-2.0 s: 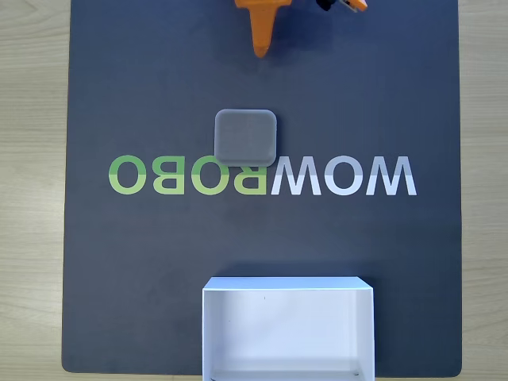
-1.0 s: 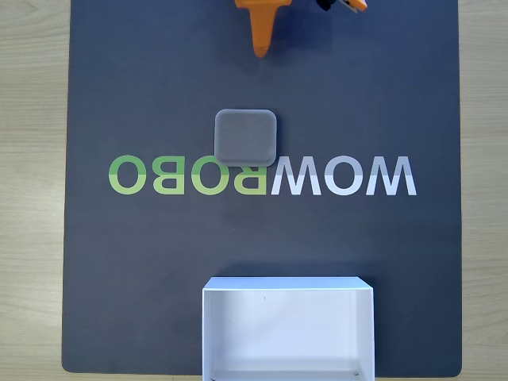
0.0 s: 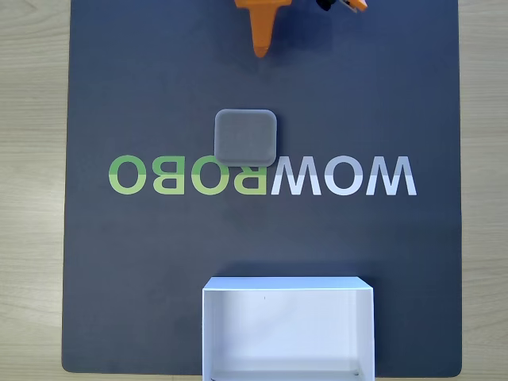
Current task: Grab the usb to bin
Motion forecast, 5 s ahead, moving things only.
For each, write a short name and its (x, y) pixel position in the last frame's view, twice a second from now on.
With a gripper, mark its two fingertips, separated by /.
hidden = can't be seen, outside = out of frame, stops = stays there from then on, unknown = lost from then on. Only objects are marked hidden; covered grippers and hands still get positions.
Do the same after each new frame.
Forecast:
gray square case: (245, 138) (245, 138) (245, 138) (245, 138) (245, 138) (245, 138) (245, 138) (245, 137) (245, 135) (239, 177) (254, 254)
gripper: (261, 45)/(263, 46) (271, 65)/(272, 67) (278, 96)/(280, 99) (223, 71)/(225, 74) (212, 76)/(237, 118) (237, 82)/(265, 146) (245, 95)/(272, 155) (248, 96)/(274, 151) (248, 100)/(262, 136) (243, 157)/(271, 208) (241, 238)/(274, 297)

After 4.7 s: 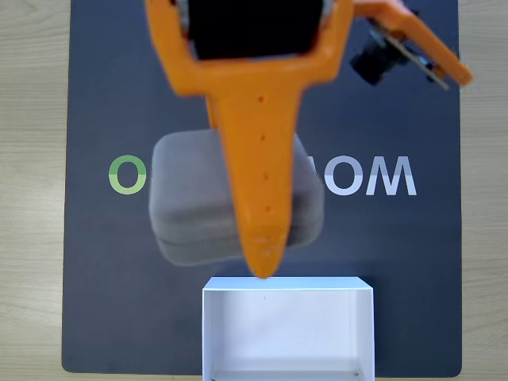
gray square case: (237, 194) (266, 294) (280, 351) (292, 360) (303, 347) (305, 340) stops
gripper: (235, 153)/(273, 208) (250, 262)/(278, 314) (283, 333)/(313, 379) (286, 338)/outside (294, 329)/(334, 378) (305, 327)/outside (269, 200)/(271, 203) (264, 54)/(265, 55) (263, 43)/(264, 43) (256, 43)/(256, 43) (256, 43)/(256, 43)

